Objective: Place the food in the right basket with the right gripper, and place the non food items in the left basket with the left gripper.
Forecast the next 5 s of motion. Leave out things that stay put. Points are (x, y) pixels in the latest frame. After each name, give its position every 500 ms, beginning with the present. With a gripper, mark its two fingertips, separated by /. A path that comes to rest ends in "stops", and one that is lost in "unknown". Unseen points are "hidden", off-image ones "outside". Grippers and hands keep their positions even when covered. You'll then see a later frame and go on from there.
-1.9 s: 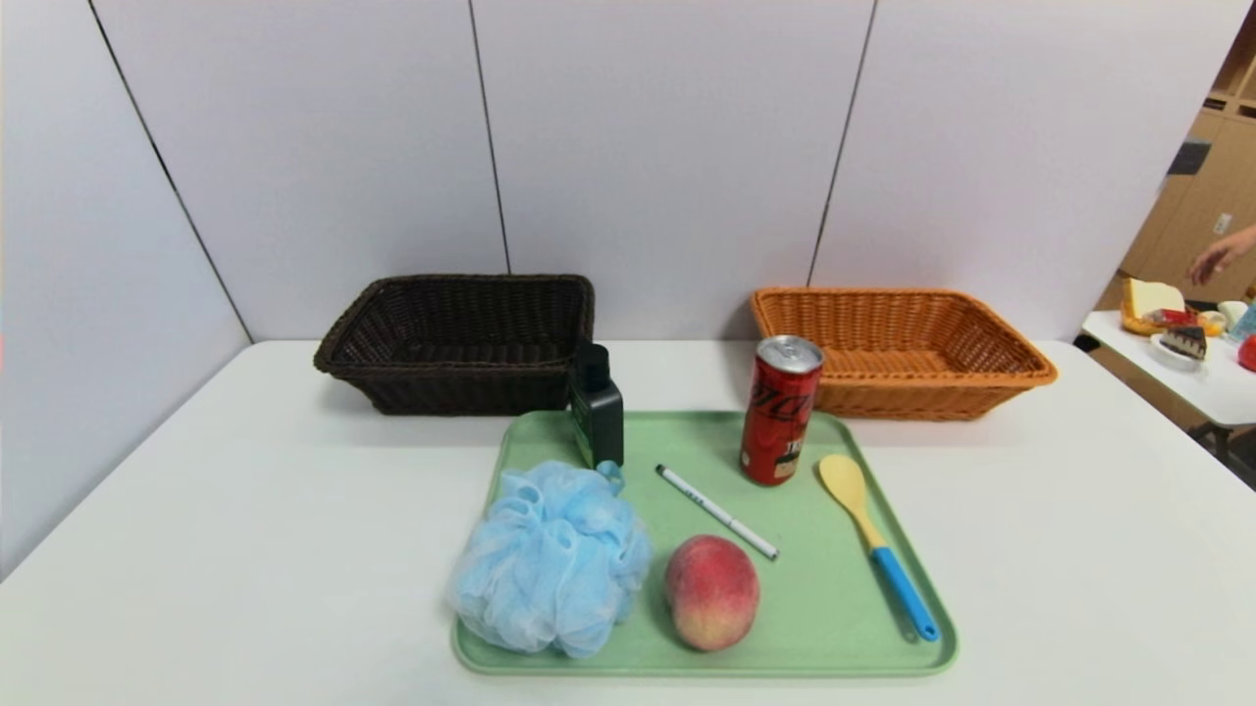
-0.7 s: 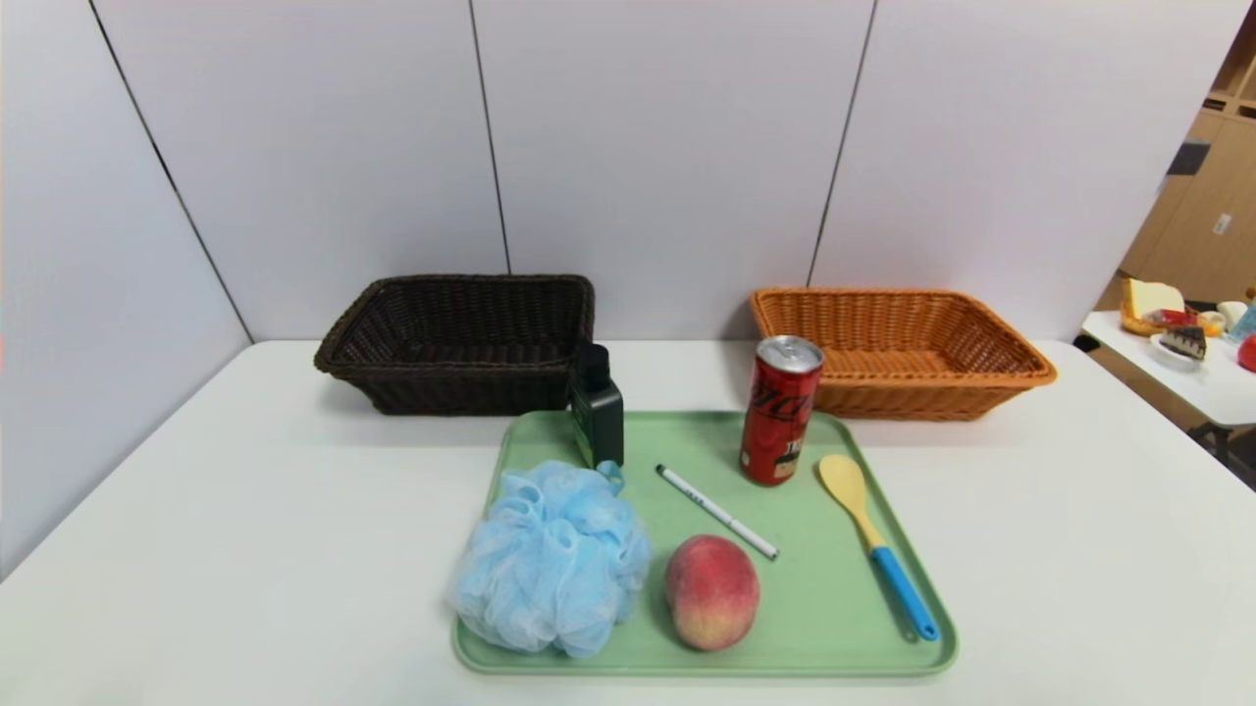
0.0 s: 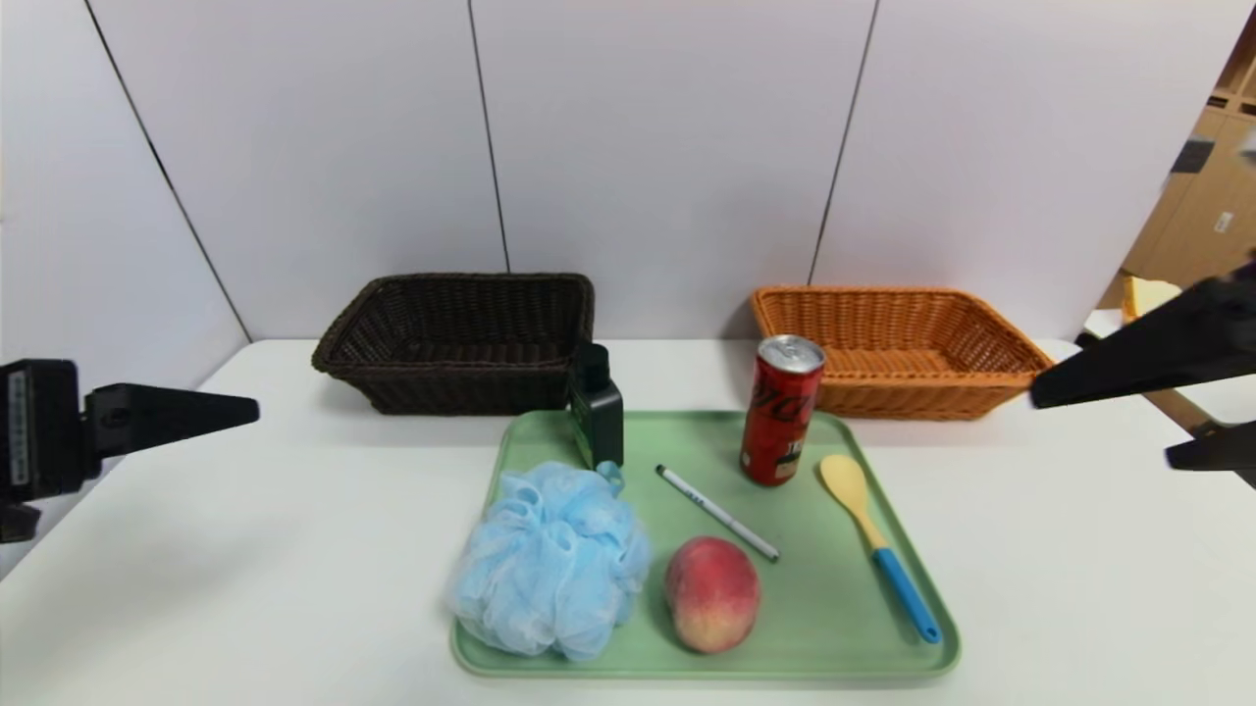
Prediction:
peach: (712, 592) (712, 592) (712, 592) (712, 592) (712, 592) (712, 592) (714, 590) (718, 553) (789, 347) (915, 181) (939, 266)
left gripper: (259, 412)/(255, 406) (336, 403)/(332, 399) (339, 426)/(336, 420) (342, 439)/(338, 433) (350, 436)/(346, 430) (353, 438)/(349, 432) (353, 448)/(349, 444) (353, 454)/(349, 448) (351, 460)/(347, 456) (351, 455)/(347, 451) (357, 443)/(354, 439)
right gripper: (1032, 394)/(1168, 459) (743, 552)/(912, 593) (671, 541)/(816, 577) (649, 556)/(787, 587) (647, 570)/(783, 600) (645, 583)/(778, 612) (659, 584)/(766, 610) (663, 539)/(769, 569) (728, 320)/(835, 373) (860, 151)/(945, 216) (898, 244)/(967, 287)

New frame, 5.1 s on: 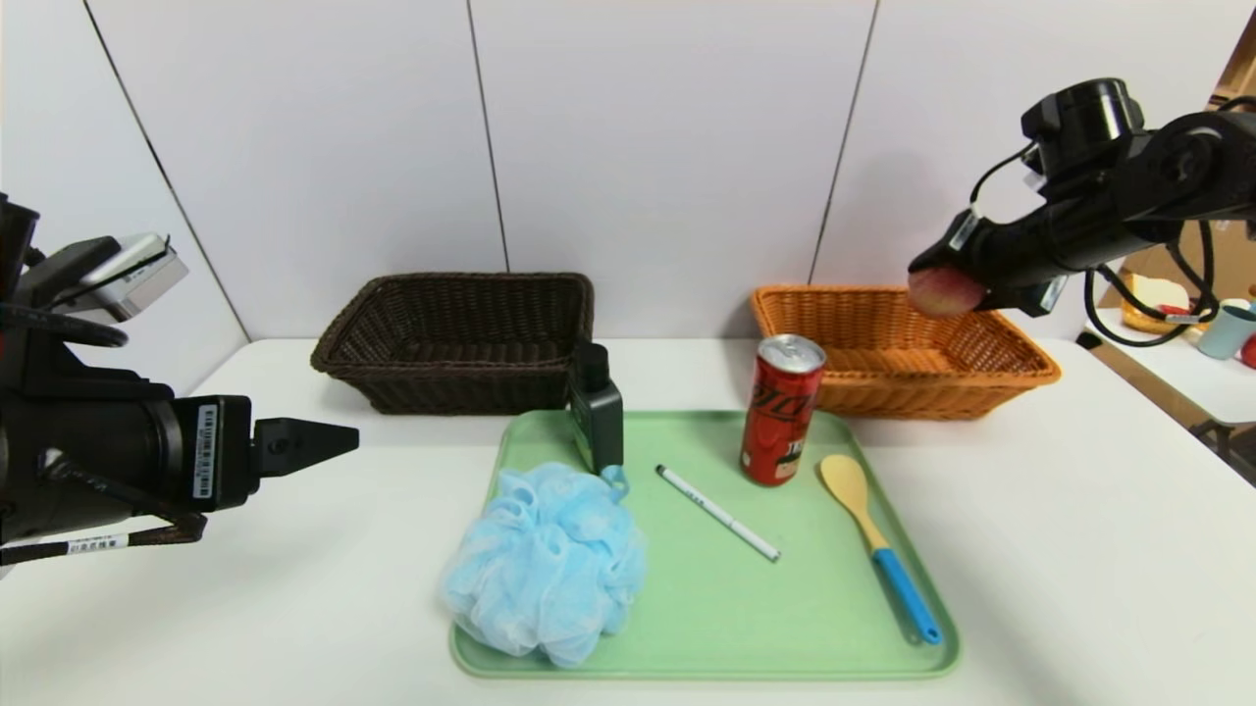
peach: (946, 288) (936, 307) (926, 326) (918, 341) stops
left gripper: (359, 439)/(355, 435) (362, 441)/(358, 437) (365, 444)/(361, 440) (364, 448)/(360, 444) (353, 463)/(349, 459) (348, 478)/(344, 474) (349, 492)/(345, 486) stops
right gripper: (909, 269)/(973, 306) (909, 264)/(980, 305) (909, 259)/(986, 303) (907, 251)/(995, 300) (905, 293)/(1019, 349) (896, 391)/(1016, 441) (849, 480)/(925, 480) (842, 505)/(939, 476) (816, 536)/(904, 478) (794, 495)/(885, 447) (763, 463)/(853, 428)

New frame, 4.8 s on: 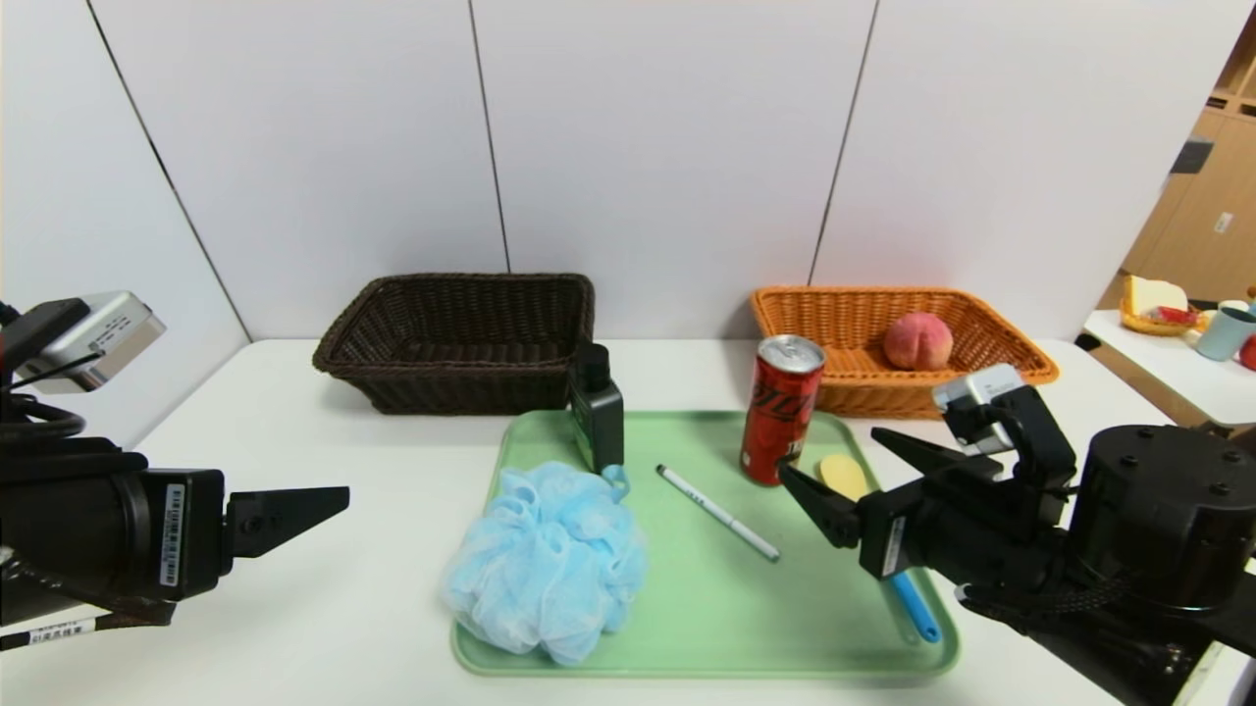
red cola can: (779, 410) (779, 410) (779, 410) (779, 410) (778, 409) (783, 358) (796, 251) (825, 205) (872, 227) (856, 277) (838, 309)
left gripper: (349, 498)/(345, 494) (351, 502)/(347, 498) (353, 504)/(349, 498) (352, 506)/(348, 501) (353, 510)/(349, 504) (357, 513)/(353, 507) (360, 516)/(356, 510) (364, 516)/(360, 510) stops
right gripper: (779, 469)/(871, 431) (739, 454)/(825, 424) (733, 433)/(818, 410) (724, 420)/(807, 399) (725, 415)/(803, 395) (733, 365)/(809, 350) (735, 261)/(819, 251) (763, 215)/(845, 209) (821, 236)/(891, 231) (813, 283)/(877, 279) (799, 304)/(863, 302)

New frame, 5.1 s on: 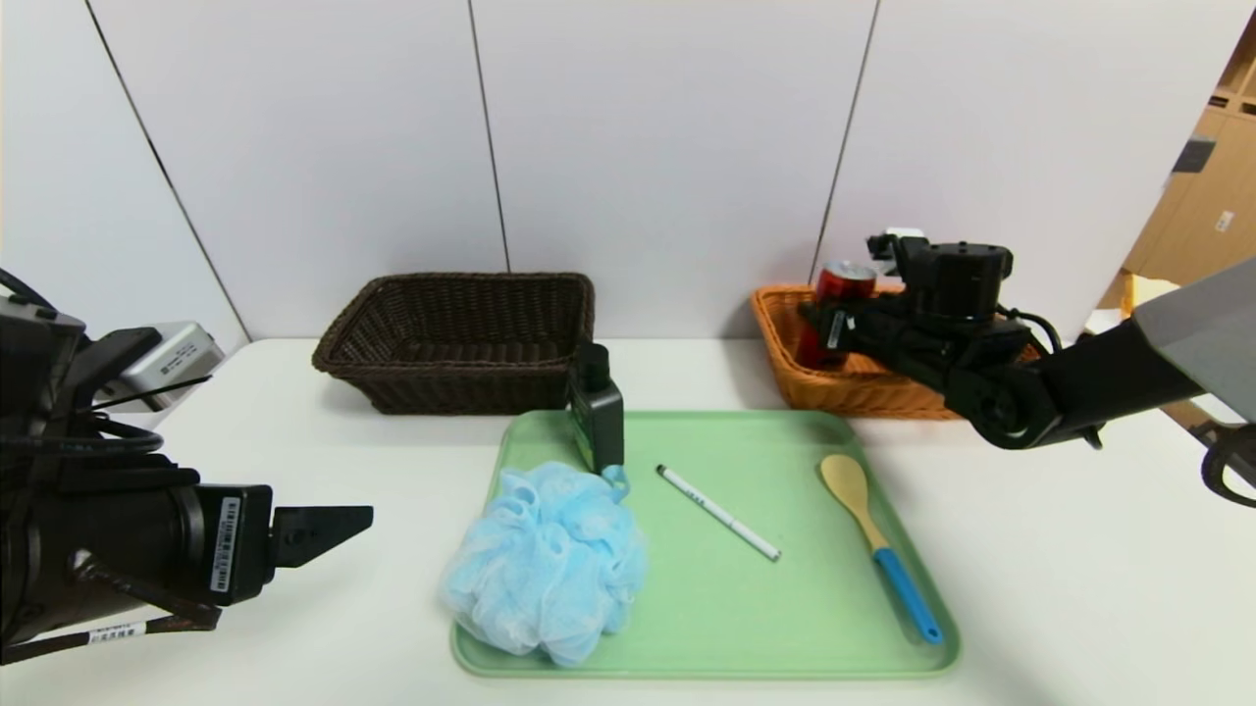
blue bath pouf: (544, 563) (544, 563) (544, 563) (544, 563) (544, 564) (544, 578) (540, 586) (521, 572) (492, 537) (403, 374) (333, 238)
left gripper: (373, 518)/(369, 512) (381, 485)/(377, 479) (449, 463)/(443, 457) (580, 479)/(561, 468) (616, 525)/(566, 495) (592, 571)/(529, 526) (580, 583)/(525, 546) (557, 557)/(521, 533) (524, 511)/(506, 500) (432, 347)/(419, 340) (361, 211)/(351, 208)
right gripper: (797, 308)/(861, 306) (815, 274)/(877, 274) (875, 235)/(932, 235) (943, 344)/(987, 338) (947, 423)/(991, 410) (936, 438)/(979, 425) (937, 452)/(979, 438) (946, 453)/(987, 440) (954, 449)/(994, 436) (956, 405)/(997, 397) (957, 368)/(1001, 364)

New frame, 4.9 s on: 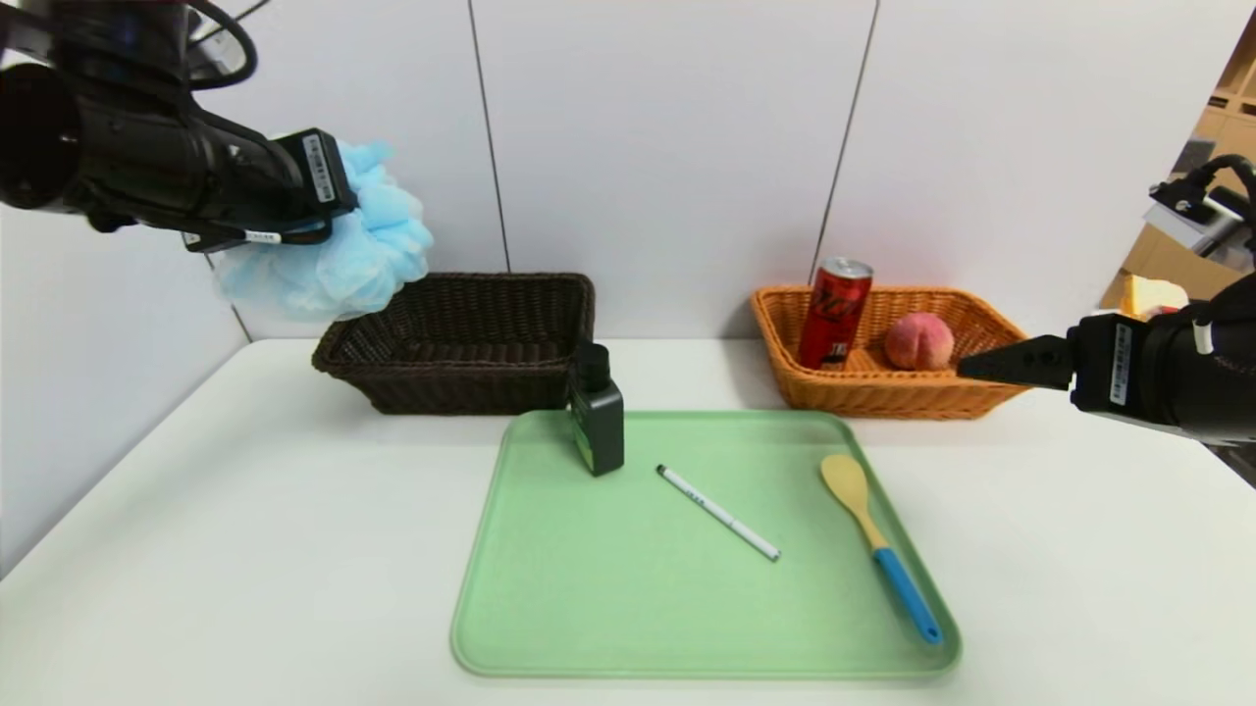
blue bath pouf: (326, 233) (377, 268) (402, 295) (414, 304) (423, 312) (432, 320) hidden (436, 324) stops
left gripper: (353, 204)/(343, 202) (403, 251)/(393, 247) (424, 283)/(412, 277) (438, 291)/(417, 284) (468, 287)/(423, 280) (498, 282)/(429, 276) (540, 307)/(440, 300) (609, 401)/(487, 391) (640, 480)/(509, 470) (656, 505)/(529, 504) (663, 499)/(540, 508)
right gripper: (958, 367)/(1001, 363) (956, 381)/(999, 376) (955, 397)/(998, 391) (952, 401)/(995, 395) (942, 404)/(986, 398) (933, 407)/(978, 401) (922, 420)/(967, 413) (922, 444)/(966, 434) (921, 455)/(964, 446) (919, 461)/(962, 451) (918, 468)/(962, 456)

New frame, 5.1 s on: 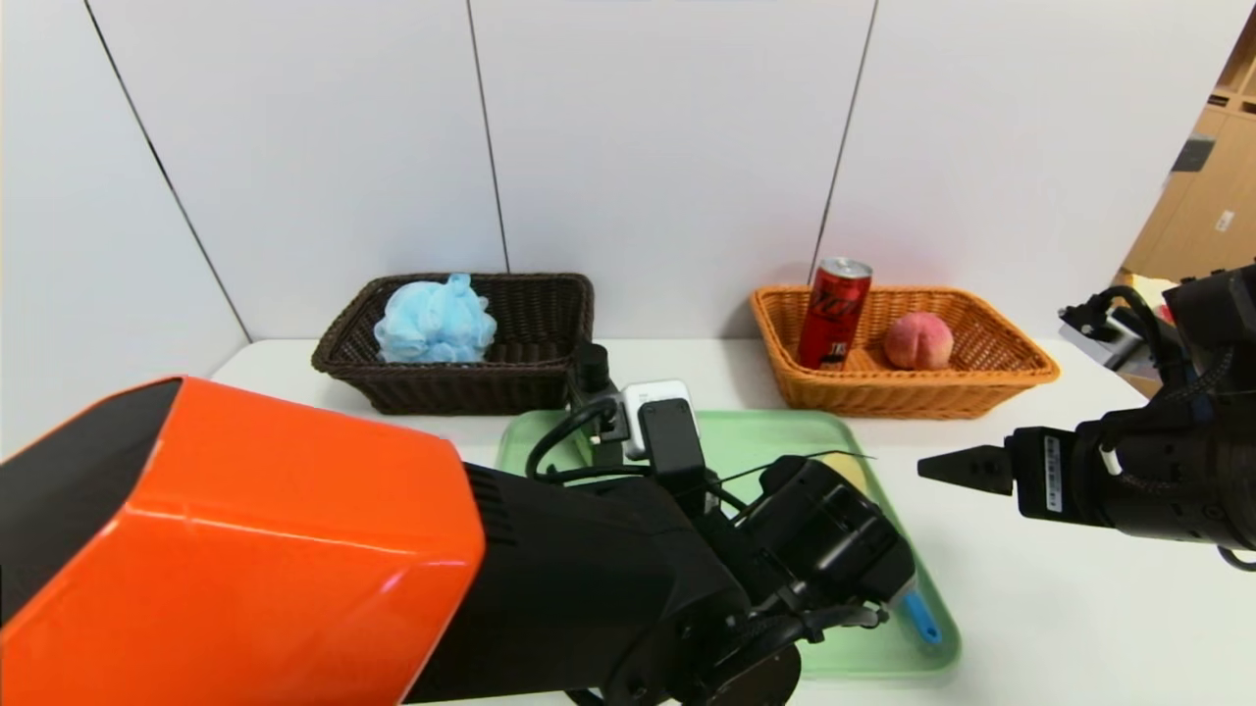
left gripper: (663, 498)/(542, 508) (654, 472)/(544, 483) (649, 450)/(544, 466) (644, 445)/(544, 459) (639, 439)/(544, 452) (637, 430)/(545, 441) (640, 420)/(552, 428) (636, 412)/(560, 418) (627, 412)/(572, 417) (623, 409)/(580, 415) (622, 398)/(589, 404)
right gripper: (918, 469)/(962, 457) (924, 477)/(967, 467) (920, 487)/(963, 475) (916, 489)/(960, 479) (913, 491)/(956, 482) (910, 492)/(953, 484) (909, 493)/(952, 485) (909, 495)/(952, 487) (909, 501)/(952, 493) (910, 506)/(953, 499) (909, 512)/(952, 504)

